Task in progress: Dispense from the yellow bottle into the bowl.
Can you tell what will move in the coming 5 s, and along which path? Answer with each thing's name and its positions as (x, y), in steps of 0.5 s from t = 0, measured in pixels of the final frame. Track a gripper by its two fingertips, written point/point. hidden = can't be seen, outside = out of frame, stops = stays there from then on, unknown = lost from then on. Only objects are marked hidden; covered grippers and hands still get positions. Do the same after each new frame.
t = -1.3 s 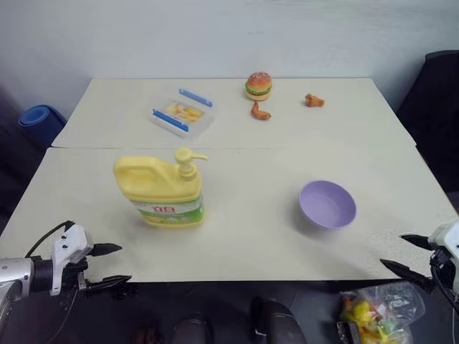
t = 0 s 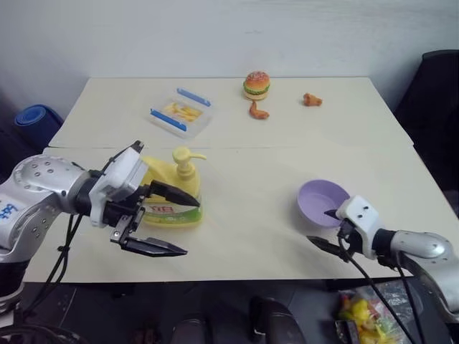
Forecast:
purple bowl: (325, 204) (326, 203) (327, 198) (300, 168) (257, 169) (228, 169) (223, 167) (220, 166) stops
left gripper: (200, 205)/(188, 252) (208, 196)/(194, 243) (208, 151)/(199, 200) (167, 72)/(173, 115) (181, 119)/(183, 137) (191, 143)/(191, 147) (191, 138)/(191, 141) (192, 138)/(192, 141) (194, 139)/(194, 142) stops
right gripper: (323, 212)/(306, 236) (314, 214)/(305, 224) (313, 211)/(306, 216) (296, 187)/(290, 196) (263, 190)/(259, 200) (240, 191)/(238, 202) (235, 189)/(234, 200) (232, 188)/(231, 199) stops

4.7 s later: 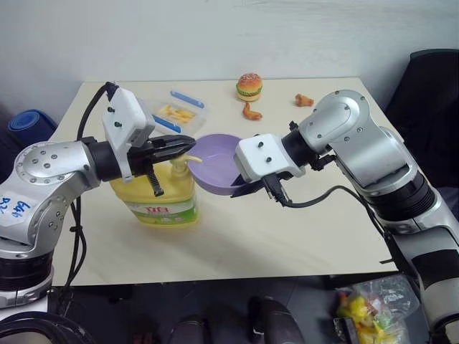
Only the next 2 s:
purple bowl: (218, 164) (216, 167) (217, 168) (242, 186) (290, 182)
left gripper: (195, 140)/(196, 143) (193, 141)/(194, 144) (194, 140)/(194, 143) (158, 75)/(169, 102) (157, 128)/(157, 174)
right gripper: (230, 186)/(230, 197) (229, 187)/(228, 199) (229, 187)/(228, 199) (250, 205)/(248, 216) (287, 200)/(282, 208)

